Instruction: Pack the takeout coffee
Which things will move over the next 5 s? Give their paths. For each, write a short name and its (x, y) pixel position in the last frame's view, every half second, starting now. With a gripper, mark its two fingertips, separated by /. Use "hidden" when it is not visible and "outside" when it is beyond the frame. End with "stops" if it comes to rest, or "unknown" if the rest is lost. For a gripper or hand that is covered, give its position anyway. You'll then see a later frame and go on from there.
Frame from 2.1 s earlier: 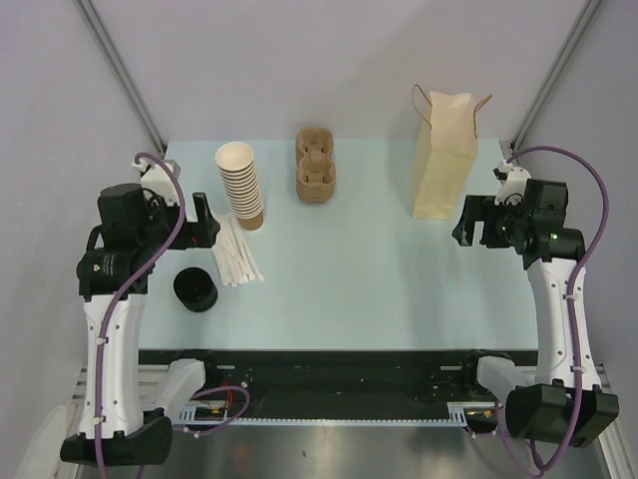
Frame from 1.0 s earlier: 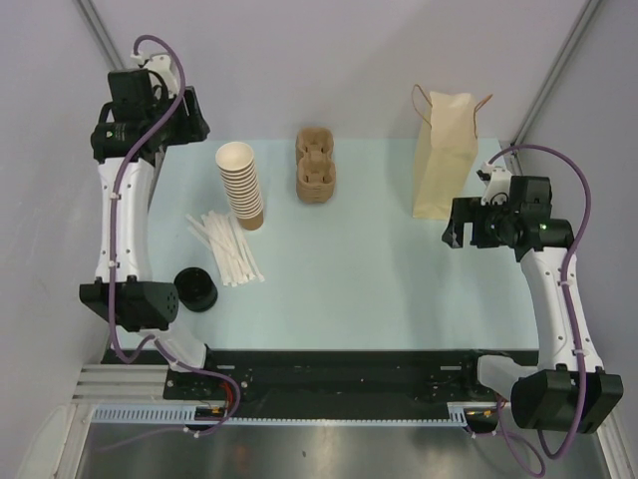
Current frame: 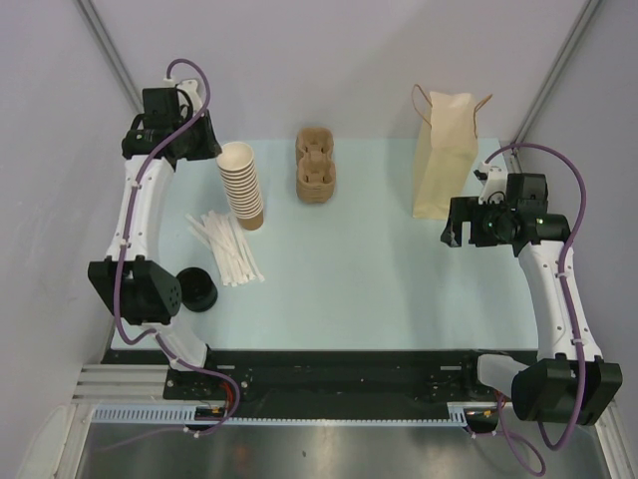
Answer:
brown paper cup: (236, 164) (236, 164) (236, 164) (228, 130) (268, 188) (322, 273) (337, 280) stops
robot's left gripper: (214, 150)/(220, 150) (216, 151)/(218, 150) (218, 153)/(219, 153) (212, 127)/(212, 127) (269, 139)/(269, 139) (322, 258)/(322, 258) (334, 262)/(334, 262) (332, 256)/(339, 265) (235, 197)/(260, 218) (157, 248)/(178, 256) (159, 267)/(175, 275)
robot's right gripper: (443, 238)/(476, 236) (443, 238)/(476, 236) (443, 237)/(476, 236) (443, 237)/(476, 236) (443, 237)/(476, 235) (439, 238)/(471, 235) (435, 241)/(467, 238) (434, 242)/(466, 238) (433, 243)/(464, 238) (426, 247)/(457, 240) (421, 249)/(451, 240)

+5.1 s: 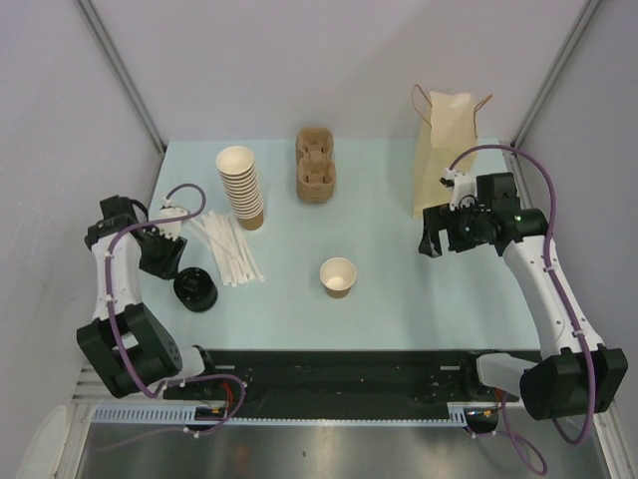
black cup lid: (192, 284) (192, 284) (192, 284) (190, 282) (194, 275) (229, 272) (292, 296) (313, 309) (319, 310) (320, 310) hidden
robot's left gripper: (161, 268)/(176, 275) (168, 271)/(181, 278) (177, 273)/(183, 276) (181, 276)/(181, 276) (178, 265)/(178, 265) (231, 259)/(231, 259) (299, 287)/(299, 287) (318, 302)/(318, 302) (320, 301)/(320, 301) (321, 301)/(321, 301) (314, 288)/(321, 300)
robot's right gripper: (420, 249)/(450, 240) (420, 249)/(449, 241) (419, 250)/(449, 241) (419, 250)/(449, 241) (419, 249)/(449, 240) (400, 258)/(425, 237) (378, 273)/(383, 232) (334, 333)/(317, 299) (324, 324)/(316, 310) (327, 314)/(323, 308) (330, 295)/(330, 295)

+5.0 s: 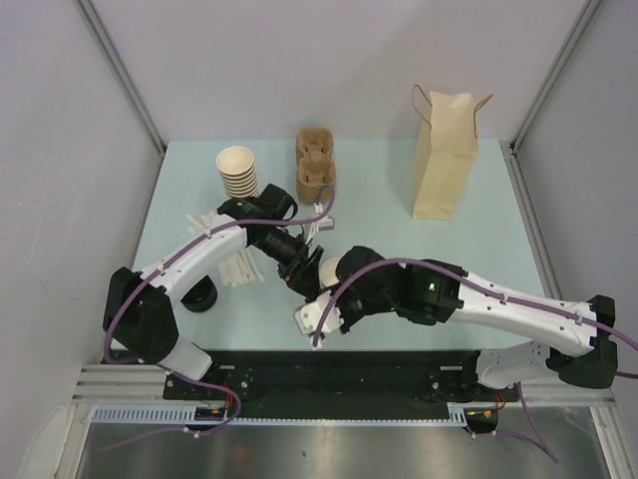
black cup lid: hidden hidden (333, 200) (335, 200) (337, 205) (336, 209) (335, 216) (336, 252) (335, 275) stops
robot's left gripper: (314, 288)/(321, 300) (277, 230)/(293, 244) (303, 211)/(318, 216) (304, 208)/(316, 211) (312, 200)/(321, 202) (319, 206)/(325, 208) (321, 209)/(321, 209) (330, 257)/(330, 257) (328, 261)/(328, 261) stops
robot's right gripper: (330, 295)/(330, 295) (368, 203)/(368, 203) (352, 196)/(352, 196) (355, 195)/(355, 195) (356, 201)/(356, 201) (354, 204)/(354, 204) (350, 209)/(352, 210) (376, 227)/(391, 231) (389, 250)/(399, 255) (394, 252)/(404, 258) (394, 254)/(404, 259)

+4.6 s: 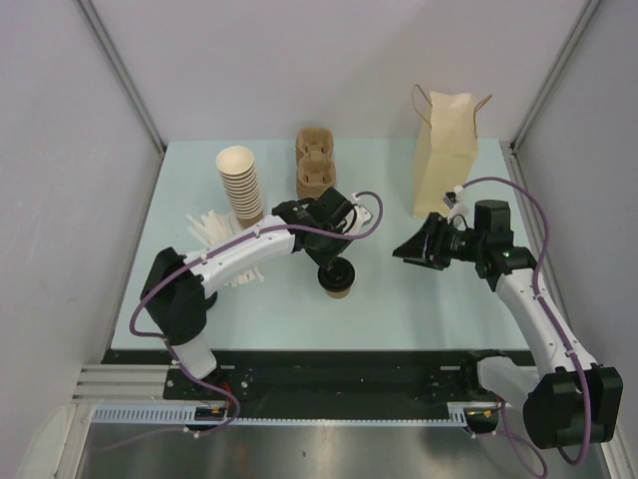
robot's left gripper: (330, 263)/(330, 263) (330, 263)/(330, 263) (331, 261)/(332, 262) (326, 246)/(341, 262) (294, 203)/(321, 229) (324, 263)/(335, 276) (341, 284)/(341, 284) (340, 282)/(340, 282) (339, 282)/(339, 282) stops
robot's right gripper: (394, 253)/(404, 258) (394, 254)/(404, 259) (394, 253)/(403, 259) (393, 251)/(403, 257) (381, 247)/(396, 243) (352, 259)/(360, 255) (335, 267)/(335, 267) (340, 265)/(340, 265) (340, 269)/(340, 269) stops

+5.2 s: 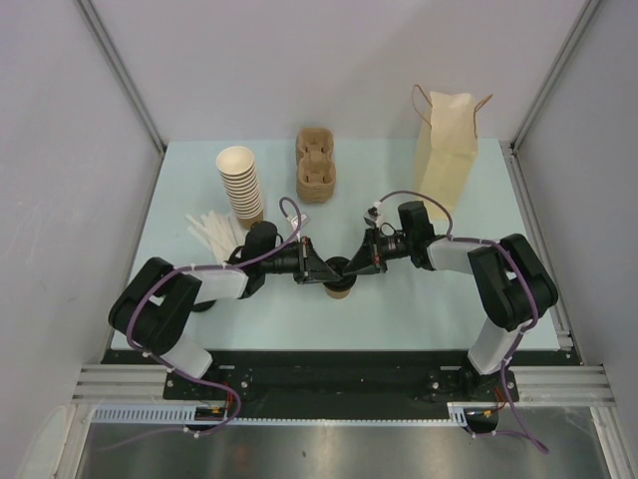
robot's left gripper: (338, 277)/(338, 277) (337, 277)/(337, 277) (337, 278)/(337, 278) (334, 275)/(334, 275) (333, 276)/(333, 276) (333, 275)/(333, 275) (327, 269)/(327, 269) (318, 272)/(319, 272) (315, 278)/(316, 278) (309, 276)/(310, 276) (307, 282)/(308, 282)
robot's right gripper: (344, 272)/(344, 272) (343, 272)/(343, 272) (342, 272)/(342, 272) (340, 272)/(340, 272) (339, 272)/(339, 272) (339, 272)/(339, 272) (335, 268)/(335, 268) (348, 280)/(351, 281) (348, 280)/(352, 281) (343, 267)/(347, 268) (352, 282)/(357, 282)

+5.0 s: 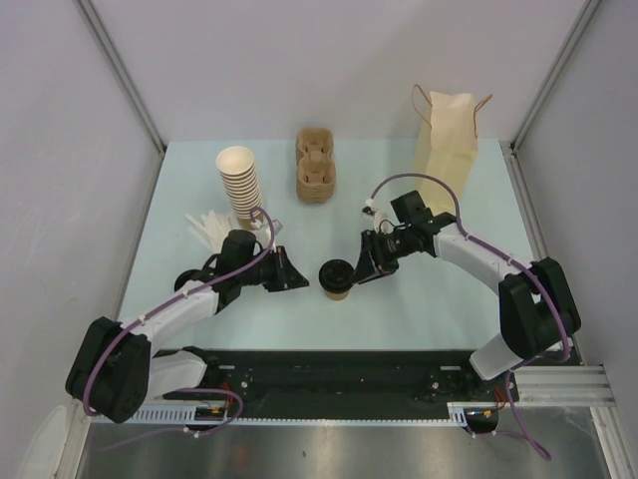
robot's left gripper: (307, 282)/(307, 282) (307, 282)/(308, 282) (308, 282)/(308, 282) (313, 270)/(313, 270) (321, 260)/(321, 260) (324, 262)/(324, 262) (329, 260)/(329, 260) (332, 261)/(332, 261) stops
robot's right gripper: (352, 282)/(357, 282) (349, 279)/(354, 279) (349, 263)/(354, 263) (355, 250)/(359, 251) (347, 248)/(349, 248) (343, 252)/(345, 253) (340, 254)/(343, 255) (340, 256)/(342, 257) (342, 257)/(343, 258) (340, 258)/(341, 258) (345, 254)/(347, 255)

